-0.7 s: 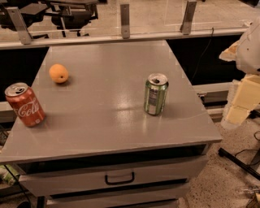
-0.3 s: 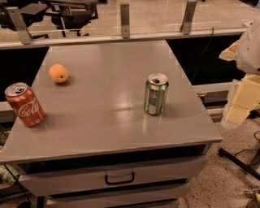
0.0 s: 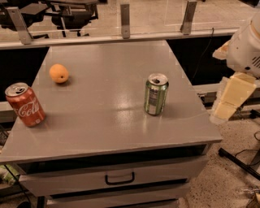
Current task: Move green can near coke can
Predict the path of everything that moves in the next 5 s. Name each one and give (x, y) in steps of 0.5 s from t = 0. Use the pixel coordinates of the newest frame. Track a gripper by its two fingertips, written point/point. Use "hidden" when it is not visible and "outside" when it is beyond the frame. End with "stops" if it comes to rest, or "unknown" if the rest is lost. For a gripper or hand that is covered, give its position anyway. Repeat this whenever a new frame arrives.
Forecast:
green can: (156, 94) (156, 94) (156, 94) (156, 94) (156, 94) (155, 95) (154, 96) (148, 94) (132, 86) (107, 83) (87, 84)
robot gripper: (217, 121)/(214, 108) (198, 115)/(197, 103) (184, 113)/(185, 99) (173, 112)/(174, 97) (161, 111)/(164, 94) (157, 107)/(160, 92) (152, 103)/(155, 90) (144, 97)/(147, 86) (128, 89)/(131, 78) (104, 87)/(107, 76) (83, 89)/(87, 77)

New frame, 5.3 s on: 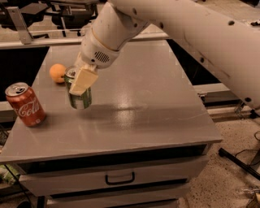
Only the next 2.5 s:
green can: (78, 88) (67, 92) (60, 96) (55, 101) (56, 104) (58, 106)
robot gripper: (75, 93)/(78, 80) (64, 97)/(67, 84) (56, 101)/(60, 88) (51, 105)/(55, 93) (52, 115)/(56, 97) (54, 123)/(58, 99)

